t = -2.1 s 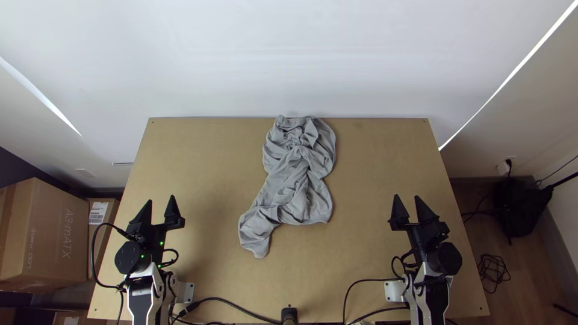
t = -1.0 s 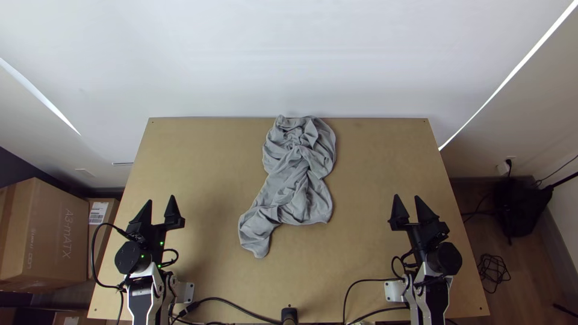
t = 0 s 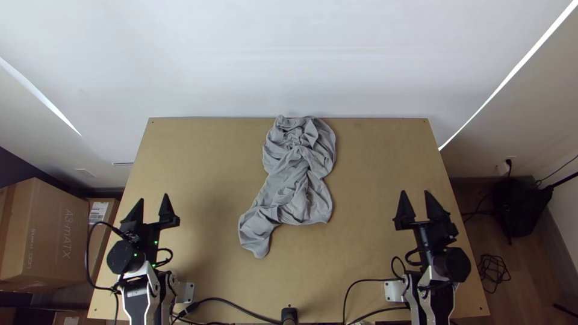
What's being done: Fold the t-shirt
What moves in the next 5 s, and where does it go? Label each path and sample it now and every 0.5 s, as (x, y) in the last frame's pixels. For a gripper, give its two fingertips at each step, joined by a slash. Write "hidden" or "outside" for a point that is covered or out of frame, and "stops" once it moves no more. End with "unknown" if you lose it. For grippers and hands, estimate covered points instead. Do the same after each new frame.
gray t-shirt: (292, 182) (292, 182) (292, 182) (292, 182) (292, 182) (292, 182) (292, 182) (293, 181) (297, 176) (308, 170) (317, 171)
robot's left gripper: (145, 199)/(172, 194) (132, 163)/(161, 161) (116, 149)/(146, 143) (121, 166)/(147, 155) (127, 173)/(152, 161) (126, 175)/(151, 162) (126, 175)/(151, 161) (131, 170)/(155, 158) (180, 151)/(204, 147) (231, 133)/(254, 134) (262, 123)/(284, 124)
robot's right gripper: (401, 189)/(426, 189) (414, 140)/(446, 135) (336, 133)/(364, 110) (270, 191)/(287, 162) (241, 226)/(256, 200) (232, 246)/(247, 223) (239, 249)/(253, 227) (258, 229)/(274, 210) (303, 194)/(324, 184) (366, 187)/(366, 187) (392, 195)/(395, 196)

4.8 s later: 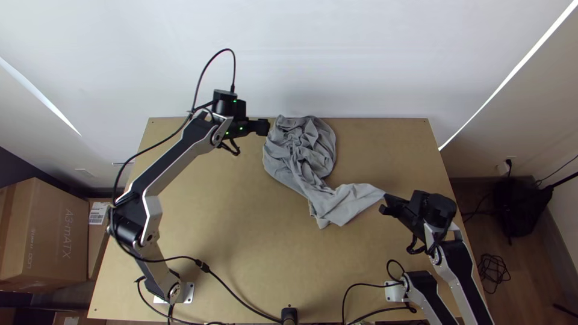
gray t-shirt: (314, 170) (322, 172) (323, 172) (324, 172) (327, 172) (313, 178) (306, 187) (304, 198) (302, 207) stops
robot's left gripper: (251, 125)/(273, 127) (276, 124)/(296, 125) (299, 139)/(319, 144) (302, 156)/(320, 164) (289, 136)/(310, 141) (249, 128)/(274, 131) (248, 212)/(270, 222) (249, 221)/(267, 235) (246, 194)/(264, 206) (261, 204)/(276, 219) (283, 215)/(296, 234)
robot's right gripper: (375, 192)/(395, 195) (404, 197)/(404, 197) (408, 202)/(408, 202) (408, 203)/(408, 203) (418, 187)/(420, 189) (401, 166)/(418, 176) (392, 188)/(392, 188) (399, 190)/(399, 190) (399, 194)/(399, 194) (396, 199)/(396, 199) (394, 199)/(394, 199)

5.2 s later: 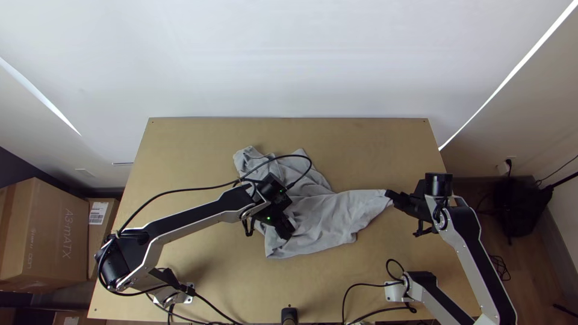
gray t-shirt: (302, 207) (302, 202) (302, 198) (294, 173) (279, 134) (264, 95) (272, 159) (280, 223) (286, 237) (291, 217) (290, 199)
robot's left gripper: (284, 219)/(297, 237) (284, 220)/(298, 238) (262, 185)/(281, 197) (202, 145)/(225, 146) (129, 101)/(157, 95) (19, 73)/(59, 63) outside (160, 187)/(160, 187) (200, 175)/(200, 175) (210, 149)/(210, 149) (205, 134)/(223, 130)
robot's right gripper: (383, 194)/(403, 204) (392, 199)/(392, 199) (391, 189)/(391, 189) (400, 136)/(400, 136) (409, 57)/(433, 66) (542, 13)/(542, 13) outside (408, 156)/(408, 156) (377, 156)/(377, 156) (375, 135)/(375, 135) (362, 113)/(379, 122)

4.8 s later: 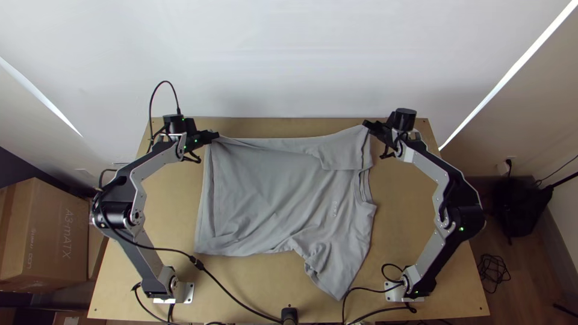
robot's left gripper: (213, 135)/(213, 135) (201, 130)/(219, 126) (173, 116)/(194, 109) (157, 137)/(181, 130) (156, 140)/(180, 134) (157, 140)/(181, 134) (157, 155)/(182, 153) (179, 226)/(195, 242) (189, 237)/(200, 252) (193, 235)/(204, 248) (197, 237)/(207, 250)
robot's right gripper: (362, 118)/(380, 127) (374, 111)/(391, 121) (402, 123)/(423, 139) (380, 198)/(402, 211) (360, 227)/(382, 237) (355, 238)/(376, 244) (346, 230)/(367, 234) (346, 229)/(367, 234) stops

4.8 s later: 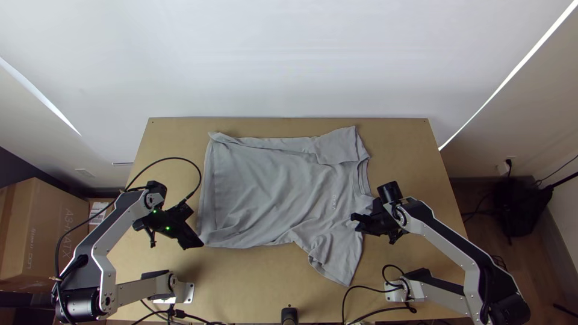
gray t-shirt: (290, 197) (290, 196) (290, 189) (283, 160) (285, 123) (289, 108) (282, 149) (279, 222) (295, 242) (297, 235) (300, 212)
robot's left gripper: (196, 236)/(206, 249) (199, 241)/(209, 253) (191, 215)/(205, 223) (182, 163)/(182, 163) (138, 96)/(138, 96) (30, 46)/(65, 36) outside (120, 133)/(120, 133) (189, 178)/(189, 178) (198, 163)/(198, 163) (202, 145)/(202, 145)
robot's right gripper: (345, 225)/(366, 232) (345, 225)/(366, 232) (360, 212)/(379, 222) (376, 156)/(397, 162) (394, 85)/(417, 93) (483, 10)/(513, 22) outside (406, 132)/(428, 134) (362, 158)/(382, 164) (357, 152)/(375, 159) (355, 127)/(372, 135)

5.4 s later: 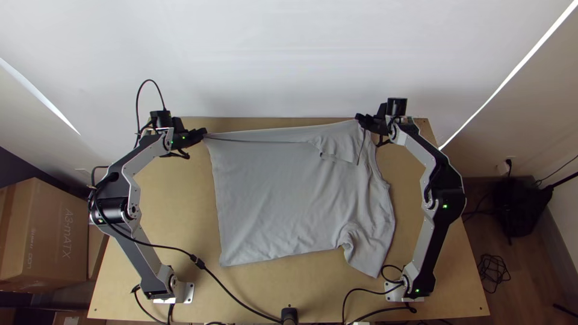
robot's left gripper: (196, 141)/(210, 134) (210, 139)/(210, 139) (214, 153)/(214, 153) (211, 165)/(211, 165) (216, 178)/(216, 178) (198, 181)/(216, 171) (185, 173)/(204, 166) (182, 176)/(202, 168) (182, 179)/(202, 172) (191, 221)/(212, 228) (209, 247)/(227, 260)
robot's right gripper: (352, 115)/(369, 123) (355, 117)/(372, 126) (358, 125)/(377, 133) (362, 139)/(380, 147) (362, 152)/(381, 159) (381, 161)/(399, 172) (395, 195)/(415, 207) (386, 219)/(406, 229) stops

